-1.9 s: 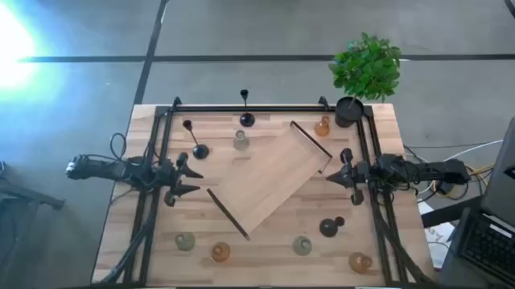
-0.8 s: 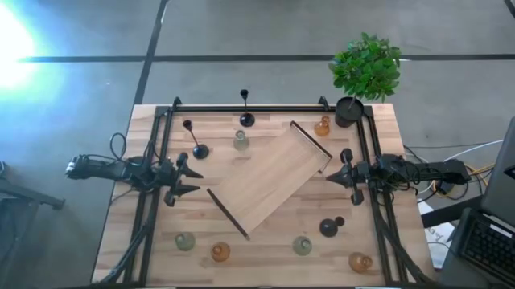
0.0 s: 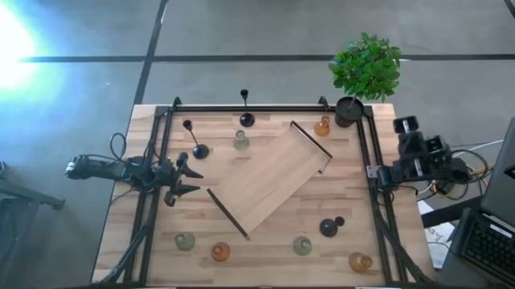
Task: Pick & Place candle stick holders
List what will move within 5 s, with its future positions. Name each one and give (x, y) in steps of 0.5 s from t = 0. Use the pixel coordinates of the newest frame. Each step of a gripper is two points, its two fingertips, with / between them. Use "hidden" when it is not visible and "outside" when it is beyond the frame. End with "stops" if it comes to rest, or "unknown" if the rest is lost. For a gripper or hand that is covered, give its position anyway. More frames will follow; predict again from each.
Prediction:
robot's left gripper: (202, 178)/(199, 187) (202, 178)/(199, 187) (202, 177)/(200, 187) (183, 136)/(182, 141) (192, 143)/(195, 151) (187, 140)/(194, 146) (184, 137)/(191, 142) (184, 135)/(192, 140) (189, 134)/(197, 139) (191, 134)/(198, 138) (195, 134)/(195, 135)
robot's right gripper: (410, 130)/(410, 130) (354, 110)/(354, 110) (355, 91)/(355, 91) (350, 86)/(350, 86) (353, 85)/(353, 85) (352, 86)/(352, 85) (350, 86)/(351, 86) (344, 86)/(344, 86) stops

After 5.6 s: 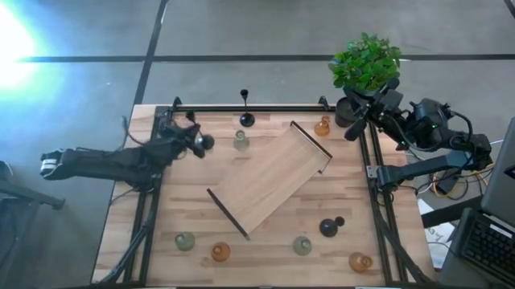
black candlestick holder: (200, 132) (214, 134) (242, 146) (249, 144) (248, 141) (249, 146) (251, 150) (252, 152) stops
robot's left gripper: (202, 126)/(202, 126) (212, 121)/(212, 121) (245, 139)/(245, 139) (250, 136)/(250, 136) (249, 131)/(249, 132) (250, 137)/(250, 137) (253, 143)/(253, 143) stops
robot's right gripper: (343, 89)/(343, 89) (340, 92)/(340, 92) (338, 93)/(338, 93) (337, 94)/(337, 94) (329, 108)/(329, 108) stops

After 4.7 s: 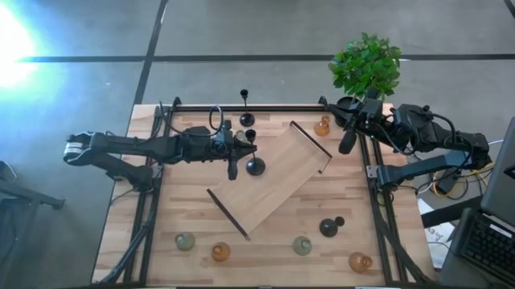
robot's left gripper: (255, 146)/(255, 146) (254, 145)/(255, 148) (254, 144)/(255, 148) (253, 142)/(256, 150) (238, 142)/(241, 155) (213, 118)/(223, 127) (226, 107)/(235, 114) (237, 105)/(245, 112) (240, 102)/(248, 108) (247, 105)/(247, 105) (238, 96)/(238, 96)
robot's right gripper: (328, 107)/(328, 107) (328, 107)/(328, 107) (328, 107)/(328, 107) (328, 107)/(328, 107) (330, 106)/(330, 106) (331, 105)/(331, 105) (333, 103)/(333, 103) (333, 102)/(334, 102) stops

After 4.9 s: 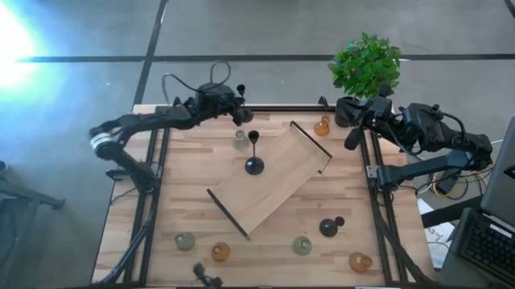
black candlestick holder: (244, 105) (224, 120) (204, 134) (192, 148) (216, 158) (241, 167) (253, 169) (255, 170) (255, 170) (258, 169) (275, 161)
robot's left gripper: (242, 99)/(242, 99) (204, 88)/(204, 88) (187, 117)/(187, 117) (203, 142)/(203, 142) (224, 158)/(224, 158) (243, 164)/(243, 164) (253, 164)/(253, 164) (253, 164)/(253, 164) (253, 164)/(253, 164) (253, 162)/(253, 166) (244, 148)/(244, 160)
robot's right gripper: (337, 102)/(337, 102) (333, 106)/(333, 106) (316, 129)/(316, 129) (301, 138)/(301, 138) (285, 144)/(285, 144) (270, 150)/(270, 149) (260, 162)/(258, 153) (251, 165)/(249, 158) (247, 165)/(247, 164) (250, 165)/(250, 165) (269, 151)/(269, 150)

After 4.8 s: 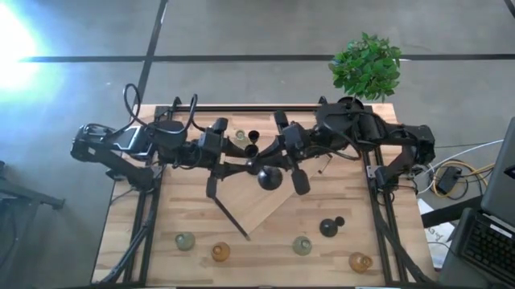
black candlestick holder: (263, 168) (293, 151) (300, 145) (293, 142) (284, 142) (277, 142) (273, 142) stops
robot's left gripper: (253, 156)/(252, 165) (225, 128)/(227, 139) (203, 109)/(209, 118) (195, 102)/(202, 110) (190, 99)/(197, 106) stops
robot's right gripper: (257, 161)/(257, 161) (289, 140)/(289, 139) (302, 135)/(302, 135) (292, 133)/(292, 132) (281, 130)/(281, 130) (274, 132)/(274, 132) (270, 134)/(270, 134) stops

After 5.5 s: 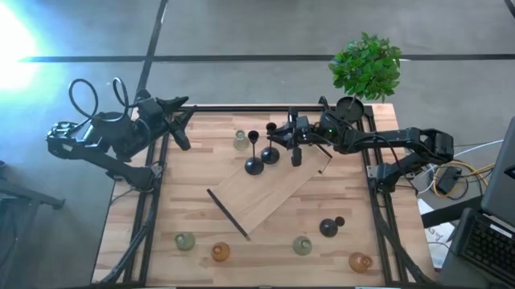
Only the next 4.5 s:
black candlestick holder: (332, 226) (332, 226) (332, 226) (332, 226) (332, 226) (332, 226) (332, 226) (332, 226) (328, 227) (322, 215)
robot's right gripper: (267, 136)/(267, 133) (267, 140)/(267, 132) (280, 140)/(280, 131) (323, 158)/(323, 152) (349, 198)/(349, 195) (348, 223)/(347, 221) (343, 228)/(342, 220) (335, 228)/(335, 221) (332, 227)/(332, 226) (325, 211)/(325, 211)

